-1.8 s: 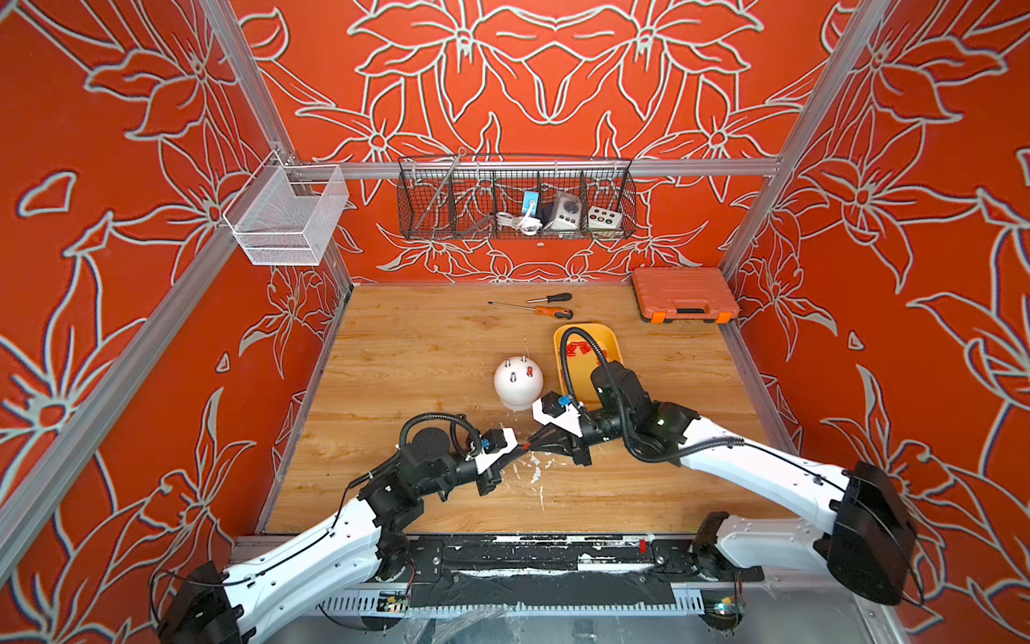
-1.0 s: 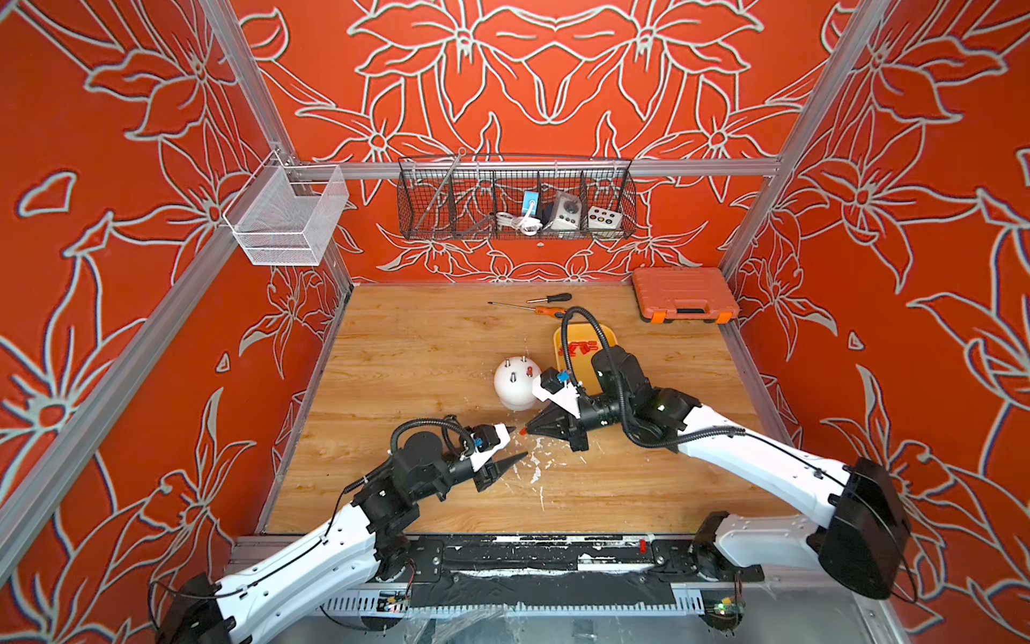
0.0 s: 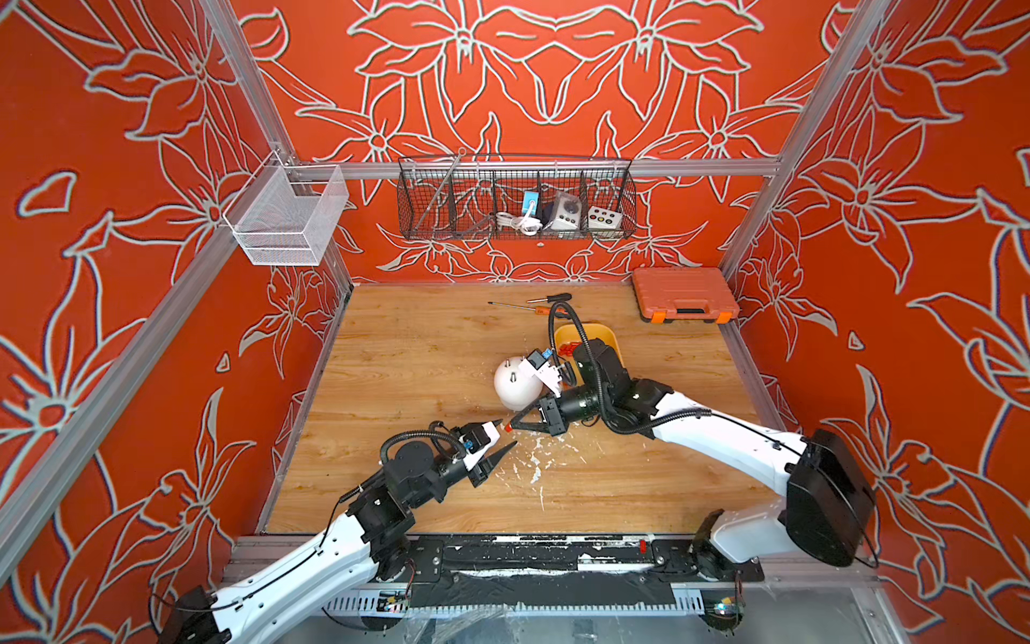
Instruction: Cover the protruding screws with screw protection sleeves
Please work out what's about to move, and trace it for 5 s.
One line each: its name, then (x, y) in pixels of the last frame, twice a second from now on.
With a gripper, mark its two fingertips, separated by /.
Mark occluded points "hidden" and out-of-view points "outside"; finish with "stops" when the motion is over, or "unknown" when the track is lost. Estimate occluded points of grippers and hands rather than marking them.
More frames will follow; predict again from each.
red screw sleeve: (509, 427) (506, 428) (504, 429) (504, 430) (511, 402) (524, 349) (526, 346) (524, 351) stops
left gripper: (517, 441)/(502, 420) (514, 438)/(503, 424) (511, 434)/(505, 427) (510, 433)/(505, 428) (510, 433)/(499, 422) (510, 433)/(488, 411) (501, 420)/(477, 401) stops
right gripper: (512, 428)/(510, 423) (510, 428)/(508, 423) (509, 428)/(507, 423) (509, 428)/(507, 423) (515, 400)/(513, 396) (527, 347)/(525, 344) (528, 346)/(527, 341) (526, 350)/(524, 345) stops

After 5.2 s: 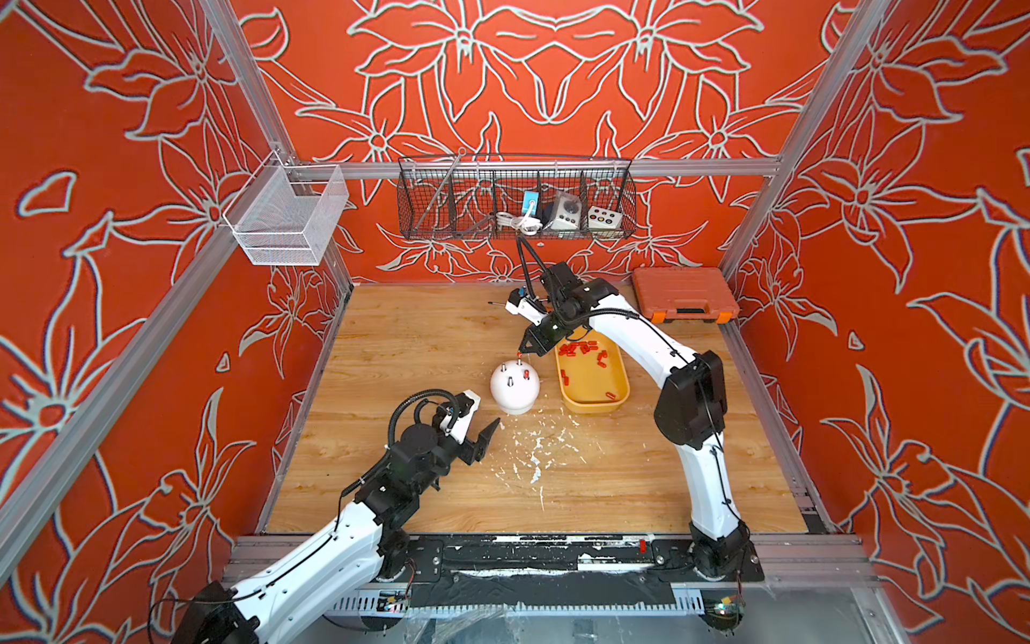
red screw sleeve: (518, 356) (517, 359) (513, 362) (513, 366) (513, 368) (513, 370) (513, 371) (522, 370) (533, 365) stops
right gripper: (520, 354)/(518, 349) (518, 357)/(515, 353) (515, 361)/(513, 356) (515, 365)/(512, 361) (515, 366)/(512, 363) (515, 368)/(512, 365) (515, 370)/(512, 366) (525, 368)/(520, 365) (536, 364)/(532, 360) stops

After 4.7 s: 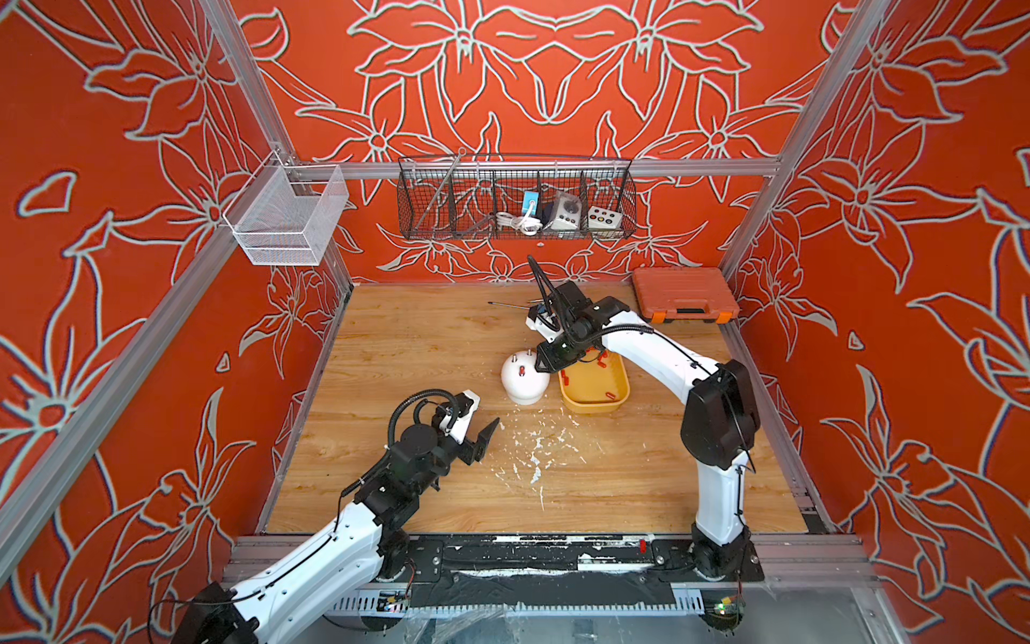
left gripper: (500, 417)/(475, 399) (500, 417)/(475, 399) (499, 417)/(475, 399) (499, 417)/(475, 399) (499, 417)/(475, 399) (494, 404)/(464, 392) (496, 369)/(460, 364) (497, 385)/(467, 382) (499, 399)/(473, 395) stops
right gripper: (539, 372)/(536, 357) (538, 371)/(537, 355) (536, 371)/(539, 352) (539, 365)/(537, 351) (544, 357)/(533, 351) (552, 352)/(541, 343) (576, 349)/(565, 335) (587, 350)/(575, 337) (597, 352)/(585, 340) (605, 359)/(594, 349) (606, 368)/(594, 361)

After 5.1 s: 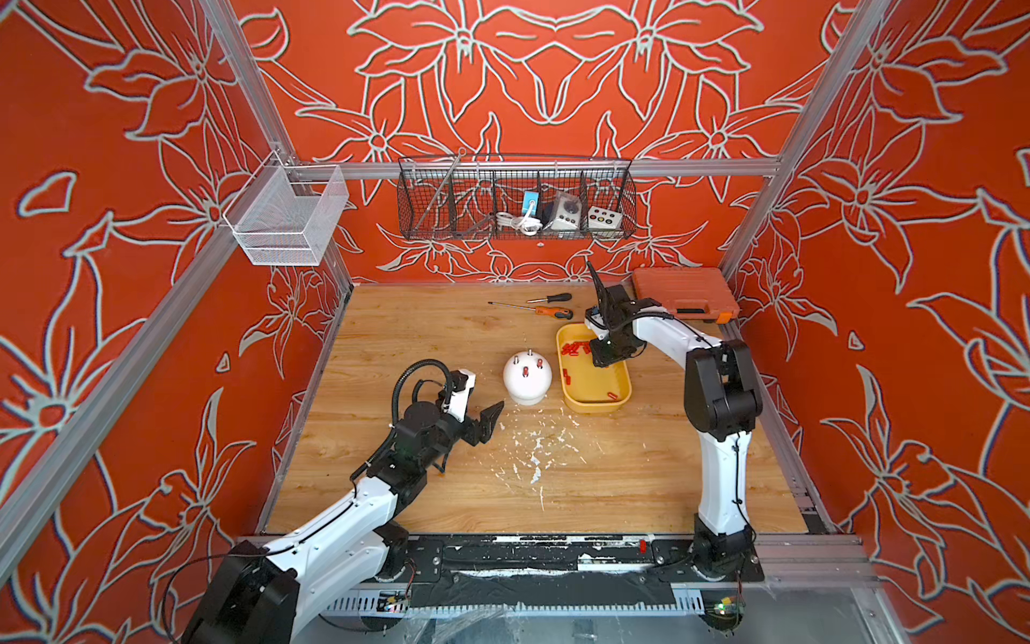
left gripper: (504, 401)/(475, 391) (502, 401)/(473, 390) (502, 401)/(473, 390) (500, 401)/(472, 390) (500, 400)/(471, 390) (500, 400)/(470, 390) (500, 400)/(469, 390) (499, 401)/(468, 391) (499, 402)/(468, 392) (502, 405)/(472, 393) (506, 424)/(482, 403)
right gripper: (607, 369)/(594, 362) (608, 370)/(595, 365) (610, 364)/(599, 359) (608, 365)/(597, 365) (608, 365)/(598, 365) (607, 365)/(598, 364) (606, 366)/(600, 365) (605, 367)/(600, 365) (606, 370)/(601, 367) (597, 369)/(593, 365) (574, 392)/(572, 387)

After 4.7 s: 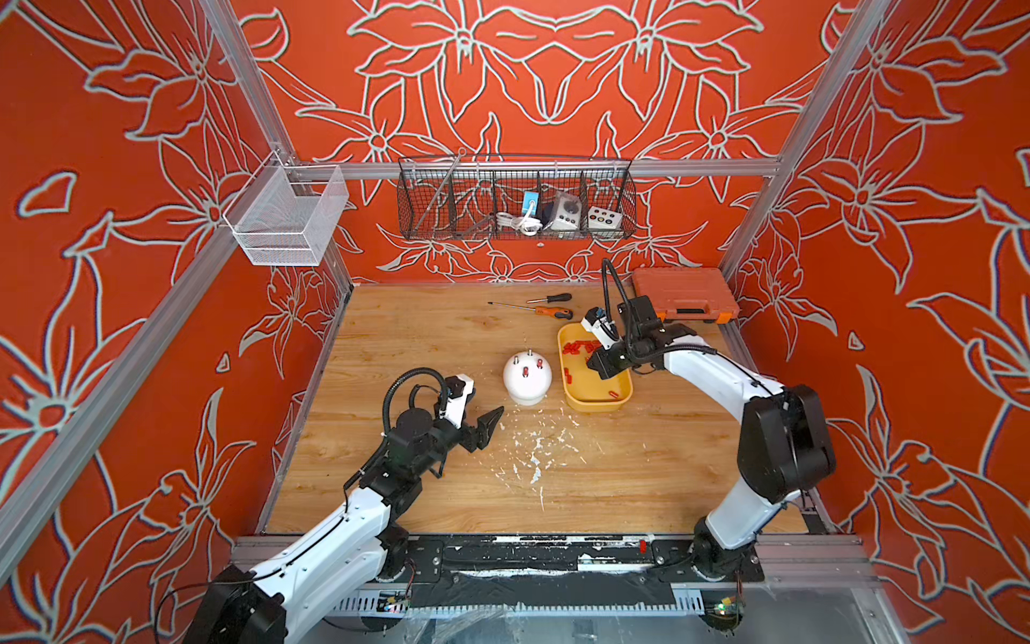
red screw sleeve: hidden hidden (528, 454) (528, 462) (523, 459) (523, 459) (521, 443) (518, 423) hidden hidden hidden
left gripper: (504, 407)/(475, 393) (508, 434)/(486, 410) (512, 461)/(498, 428) (523, 465)/(517, 436) (526, 469)/(521, 446) (525, 460)/(523, 456) (521, 444)/(521, 440) (522, 425)/(520, 421) (543, 434)/(540, 430) (539, 474)/(534, 471) (536, 481)/(534, 475)
right gripper: (591, 367)/(587, 362) (564, 409)/(561, 403) (536, 451)/(535, 444) (530, 467)/(528, 460) (526, 464)/(525, 457) (526, 464)/(525, 456) (538, 460)/(538, 431) (539, 430)/(545, 409) (588, 393)/(599, 382) (625, 406)/(648, 393) (629, 409)/(653, 396)

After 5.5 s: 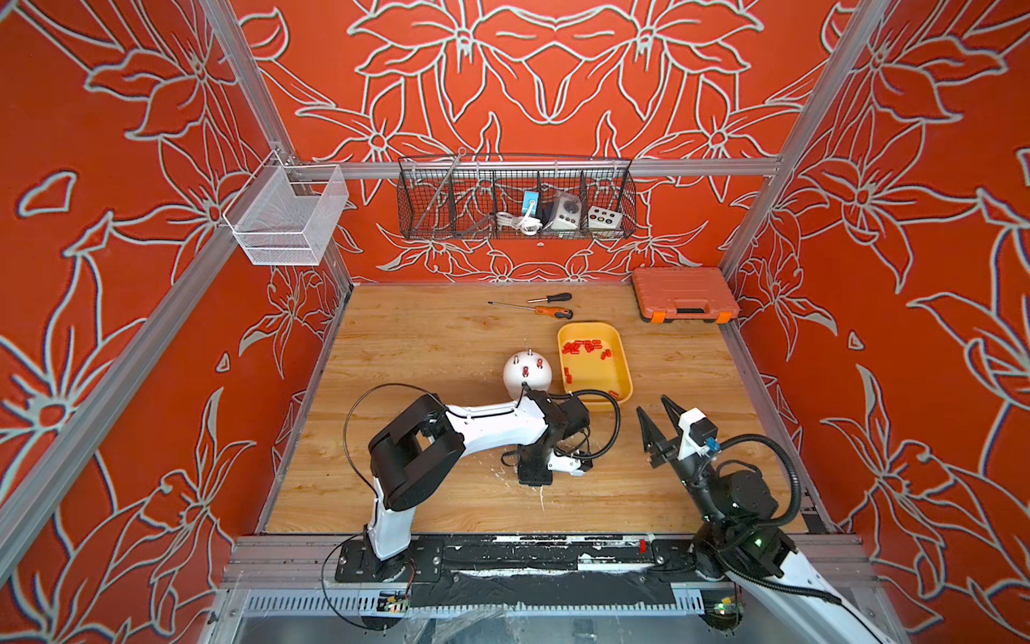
red screw sleeve: hidden hidden (531, 478) (531, 478) (531, 478) (531, 478) (533, 476) (533, 471) (530, 418) stops
left gripper: (536, 481)/(534, 475) (536, 485)/(533, 473) (511, 442)/(493, 429) (481, 425)/(445, 408) (480, 428)/(444, 410) (480, 428)/(444, 411) (480, 428)/(444, 411) (481, 428)/(447, 410) (502, 419)/(482, 399) (529, 430)/(522, 413) (533, 430)/(529, 417)
right gripper: (637, 407)/(661, 394) (633, 409)/(658, 396) (581, 422)/(602, 402) (533, 441)/(543, 422) (537, 473)/(540, 458) (535, 484)/(535, 469) (534, 480)/(534, 472) (534, 474)/(534, 468) (531, 422)/(533, 416) stops

